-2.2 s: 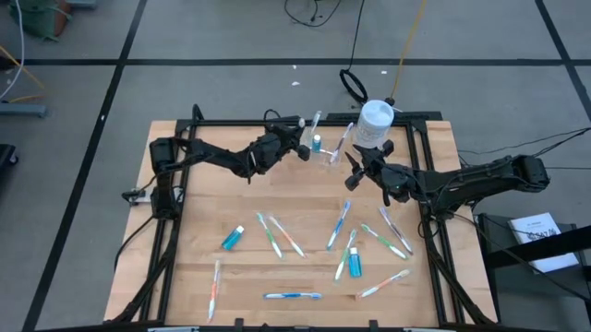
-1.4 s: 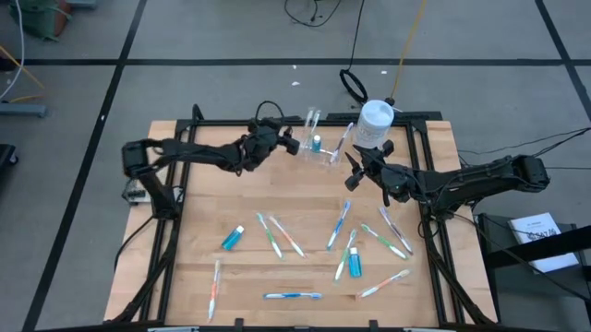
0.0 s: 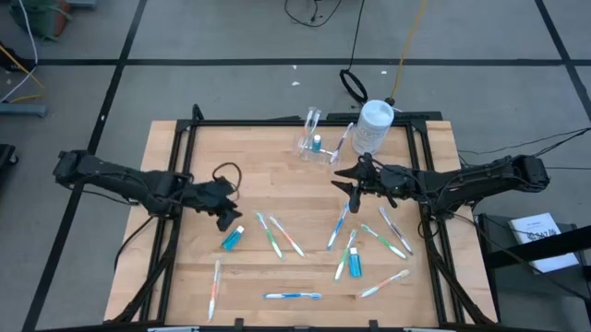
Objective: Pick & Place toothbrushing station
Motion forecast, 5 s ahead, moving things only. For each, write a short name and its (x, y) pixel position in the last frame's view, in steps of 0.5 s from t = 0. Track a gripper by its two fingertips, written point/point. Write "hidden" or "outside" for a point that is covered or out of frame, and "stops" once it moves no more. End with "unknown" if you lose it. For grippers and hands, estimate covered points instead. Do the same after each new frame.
small blue toothpaste tube: (233, 238) (232, 238) (231, 238) (229, 237) (280, 199) (302, 159) (316, 146) (317, 143) (316, 143) (316, 147) (317, 149)
robot's left gripper: (237, 207)/(242, 215) (239, 226)/(243, 234) (235, 226)/(241, 234) (236, 226)/(240, 230) (284, 187)/(288, 192) (301, 148)/(306, 152) (321, 132)/(326, 136) (316, 129)/(321, 133) (320, 132)/(324, 136) (319, 132)/(324, 136) (316, 140)/(321, 144)

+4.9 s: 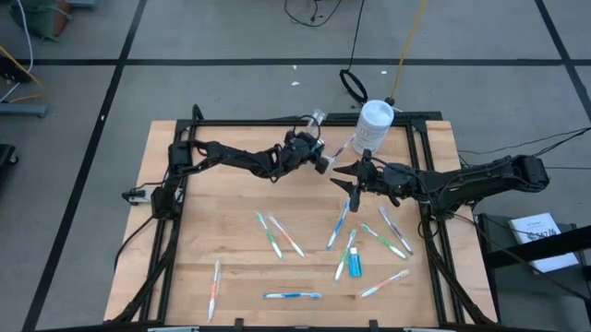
green and white toothbrush: (345, 255) (345, 255) (345, 255) (345, 255) (345, 255) (345, 255) (345, 255) (344, 258) (334, 274) stops
robot's left gripper: (318, 141)/(322, 145) (312, 140)/(319, 146) (311, 133)/(319, 140) (274, 157)/(279, 167) (240, 169)/(247, 179) (242, 181)/(249, 190) (251, 179)/(256, 189) (251, 179)/(257, 189) (257, 177)/(262, 188) stops
robot's right gripper: (331, 178)/(333, 170) (331, 178)/(333, 170) (331, 179)/(334, 171) (333, 185)/(335, 177) (338, 208)/(340, 201) (361, 221)/(365, 215) (363, 233)/(365, 226) (366, 234)/(369, 227) (349, 232)/(349, 231) (334, 163)/(334, 162) (328, 128)/(328, 127)

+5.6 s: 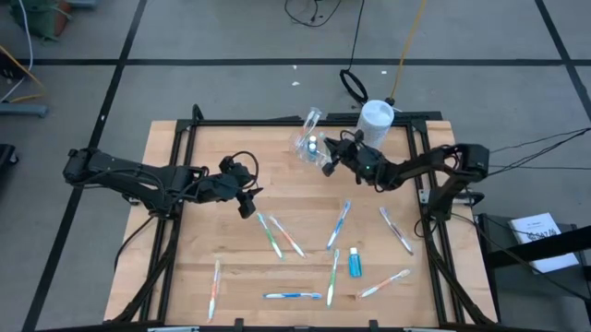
blue and white toothbrush: (293, 295) (293, 295) (293, 295) (293, 295) (293, 295) (292, 296) (291, 296) (291, 269) (298, 186) (303, 129) (303, 125)
robot's left gripper: (258, 177)/(263, 188) (258, 179)/(263, 190) (259, 191)/(264, 201) (275, 214)/(277, 225) (299, 253)/(299, 266) (308, 286)/(307, 299) (304, 291)/(304, 300) (305, 272)/(305, 272) (314, 171)/(314, 172) (305, 119)/(305, 119) (305, 122)/(305, 122)
robot's right gripper: (324, 139)/(324, 139) (334, 145)/(338, 142) (344, 151)/(348, 147) (338, 185)/(338, 180) (338, 190)/(339, 184) stops

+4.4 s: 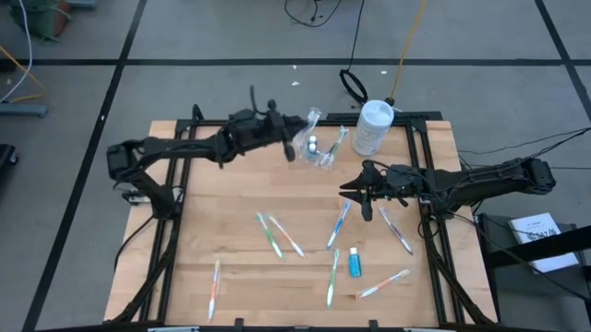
robot's left gripper: (309, 123)/(309, 123) (306, 122)/(306, 122) (302, 111)/(302, 112) (294, 123)/(294, 123) (295, 126)/(296, 126) (294, 131)/(299, 136) (283, 124)/(289, 130) (282, 147)/(286, 153) (288, 161)/(291, 168) (290, 171)/(293, 179) (277, 185)/(279, 193)
robot's right gripper: (340, 192)/(340, 187) (340, 192)/(340, 187) (342, 195)/(343, 190) (342, 195)/(343, 190) (342, 195)/(343, 190) (343, 195)/(344, 190) (361, 196)/(363, 193) (353, 202)/(355, 200) (349, 191)/(349, 188) (349, 199)/(349, 192) (368, 186)/(363, 178)

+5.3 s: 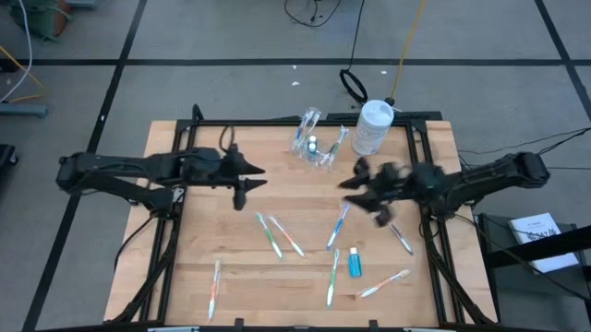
blue and white toothbrush: (338, 225) (338, 224) (339, 222) (351, 213) (329, 181) (326, 155) (329, 139) (327, 147) stops
robot's left gripper: (265, 171)/(267, 180) (259, 172)/(261, 182) (262, 174)/(264, 183) (262, 173)/(265, 183) (263, 176)/(265, 185) (263, 177)/(265, 186) (263, 176)/(265, 186) (265, 175)/(267, 185) (265, 175)/(267, 185) (264, 175)/(267, 185) (268, 195)/(269, 203)
robot's right gripper: (345, 195)/(340, 184) (355, 213)/(360, 208) (344, 205)/(349, 202) (342, 195)/(342, 194) (322, 168)/(322, 168) (331, 125)/(331, 125) (327, 126)/(327, 126) (323, 137)/(323, 137) (331, 143)/(332, 143) (330, 151)/(333, 147) (342, 179)/(347, 170)

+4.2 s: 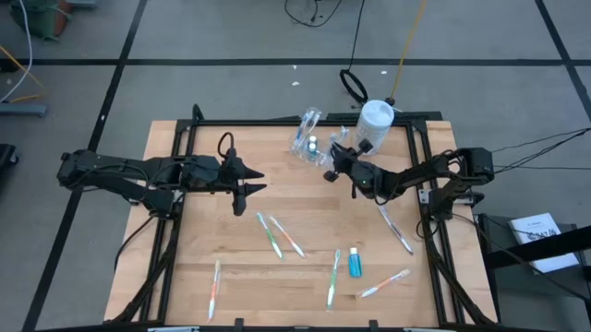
orange and white toothbrush: (214, 290) (214, 290) (214, 290) (214, 290) (214, 290) (214, 290) (213, 290) (229, 270) (268, 192) (285, 145) (299, 131)
robot's left gripper: (264, 175)/(267, 185) (264, 177)/(267, 186) (268, 214)/(269, 222) (252, 238)/(254, 246) (210, 251)/(217, 256) (210, 269)/(217, 273) (211, 270)/(217, 274) (233, 256)/(233, 257) (267, 181)/(267, 181) (281, 131)/(281, 131) (299, 123)/(299, 123)
robot's right gripper: (333, 144)/(334, 143) (332, 157)/(338, 151) (350, 207)/(352, 198) (355, 214)/(357, 206) (353, 213)/(355, 205) (354, 214)/(354, 205) (354, 213)/(354, 205) (354, 214)/(354, 204) (351, 209)/(351, 199) (349, 202)/(349, 192) (349, 200)/(349, 191)

